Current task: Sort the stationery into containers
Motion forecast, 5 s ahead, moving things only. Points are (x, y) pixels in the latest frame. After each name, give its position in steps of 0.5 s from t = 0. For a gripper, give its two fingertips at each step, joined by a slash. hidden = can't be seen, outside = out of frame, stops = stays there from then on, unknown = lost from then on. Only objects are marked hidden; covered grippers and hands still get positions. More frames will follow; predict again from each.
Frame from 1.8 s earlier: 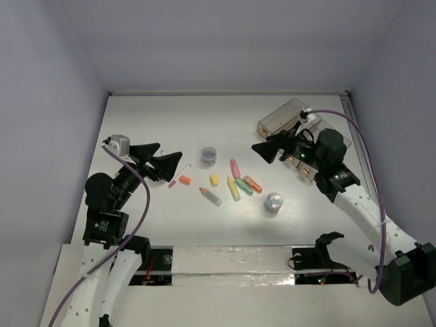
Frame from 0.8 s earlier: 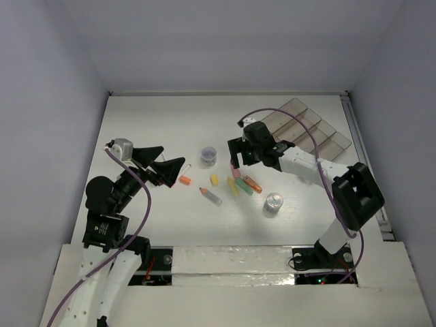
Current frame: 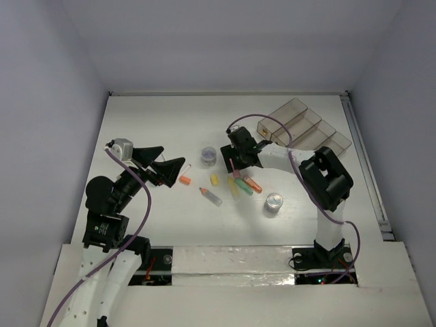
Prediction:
pink correction tape: (235, 168) (237, 168) (237, 156) (267, 118) (281, 110) (284, 115) (282, 120) stops
orange correction tape: (253, 184) (253, 184) (253, 184) (253, 184) (253, 184) (253, 184) (253, 184) (253, 184) (253, 184) (253, 184) (252, 175)
robot's right gripper: (229, 169)/(244, 163) (235, 166)/(239, 164) (233, 158)/(238, 156) (263, 110)/(268, 110) (282, 105)/(287, 106) (285, 106)/(290, 108) (280, 109)/(291, 113) (250, 157)/(259, 156) (250, 186)/(263, 182) (251, 188)/(262, 184) (251, 179)/(255, 177)

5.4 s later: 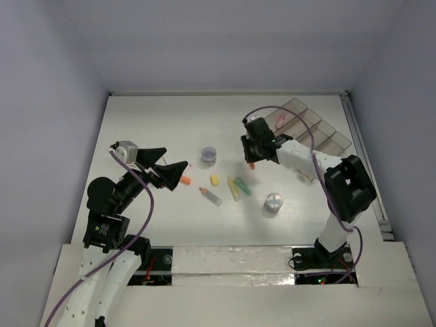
orange correction tape: (250, 160) (285, 108) (281, 113) (277, 119) stops
green correction tape: (243, 187) (243, 187) (243, 187) (243, 187) (243, 187) hidden hidden (245, 182) (245, 178) hidden (277, 122)
robot's right gripper: (248, 158)/(253, 156) (283, 106)/(287, 108) (282, 109)/(289, 113) (281, 114)/(287, 117) (240, 165)/(247, 163) (243, 193)/(253, 188) (241, 191)/(251, 186) (243, 185)/(247, 183) (250, 150)/(255, 149) (277, 114)/(282, 116) (278, 114)/(283, 117)

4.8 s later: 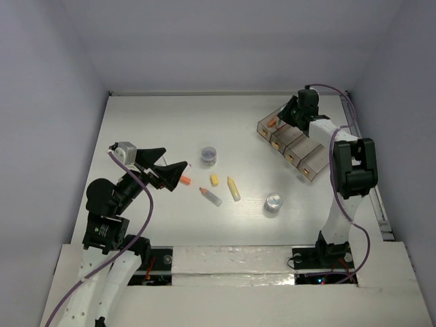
green correction tape: (281, 118) (272, 127) (273, 129) hidden hidden (273, 129) stops
white pen with dark pink cap: (167, 163) (167, 163) (167, 163) (167, 163) (167, 163) (167, 163) (167, 163) hidden hidden hidden (202, 127)
robot's left gripper: (166, 148)/(186, 161) (166, 148)/(186, 161) (166, 148)/(186, 161) (160, 148)/(182, 157) (138, 148)/(163, 148) stops
robot's right gripper: (279, 115)/(283, 118) (277, 113)/(284, 118) (257, 116)/(263, 118) (208, 159)/(213, 157) (180, 170)/(186, 166) (170, 169)/(176, 165) (167, 169)/(173, 164) (175, 162)/(179, 158) (179, 158)/(180, 157) (180, 154)/(182, 153) (192, 129)/(194, 128)

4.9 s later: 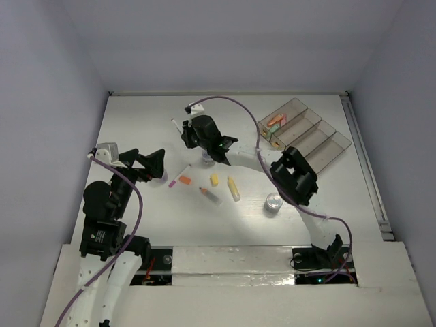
white pen with dark pink cap: (181, 131) (260, 117) (302, 130) (300, 133) (295, 136) hidden (292, 138) stops
robot's right gripper: (183, 136)/(184, 135) (260, 114)/(261, 115) (302, 133)/(303, 134) (299, 135)/(300, 136) (295, 130)/(299, 135) (278, 124)/(283, 128) (200, 152)/(205, 151) (179, 177)/(187, 173) (175, 175)/(186, 170) (174, 170)/(181, 166) (174, 169)/(177, 166)

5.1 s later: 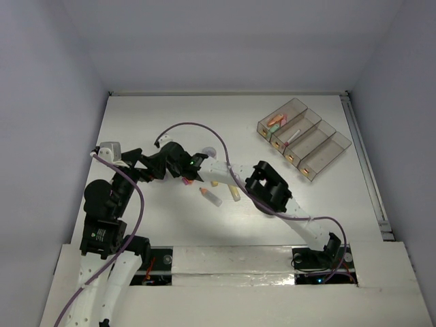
white pen with magenta cap: (177, 173) (181, 174) (200, 155) (281, 119) (298, 124) (286, 133) (284, 135) (284, 135) (284, 135) (284, 135) hidden
clear jar of paper clips: (208, 156) (208, 156) hidden (208, 156) (208, 156) (208, 156) (208, 156) (208, 156) (208, 156) (210, 155) (258, 127)
robot's right gripper: (174, 169)/(176, 167) (175, 168)/(176, 167) (189, 145)/(191, 145) (287, 108)/(288, 109) (304, 116)/(305, 117) (298, 121)/(303, 126) (289, 115)/(290, 115) (210, 136)/(222, 131) (202, 159)/(215, 151) (203, 156)/(214, 149) (266, 112)/(281, 112)

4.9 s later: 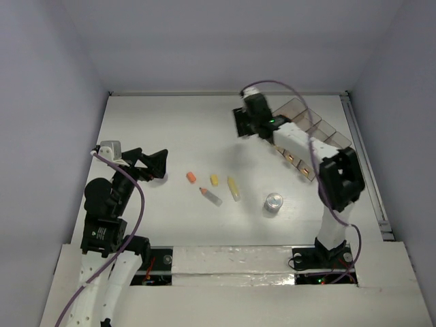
clear jar of paper clips: (244, 130) (312, 117) (322, 126) (320, 131) (319, 135) stops
clear jar of paper clips: (159, 177) (159, 177) hidden hidden hidden (159, 177) (159, 177) hidden hidden hidden (174, 164)
robot's right gripper: (240, 129)/(253, 125) (311, 110)/(326, 115) (321, 119)/(335, 125) (318, 125)/(330, 131) (317, 124)/(333, 133) (272, 110)/(282, 112) (178, 171)/(188, 158) (155, 187)/(164, 171) (152, 182)/(162, 168) (149, 175)/(157, 164) (158, 168)/(168, 159)

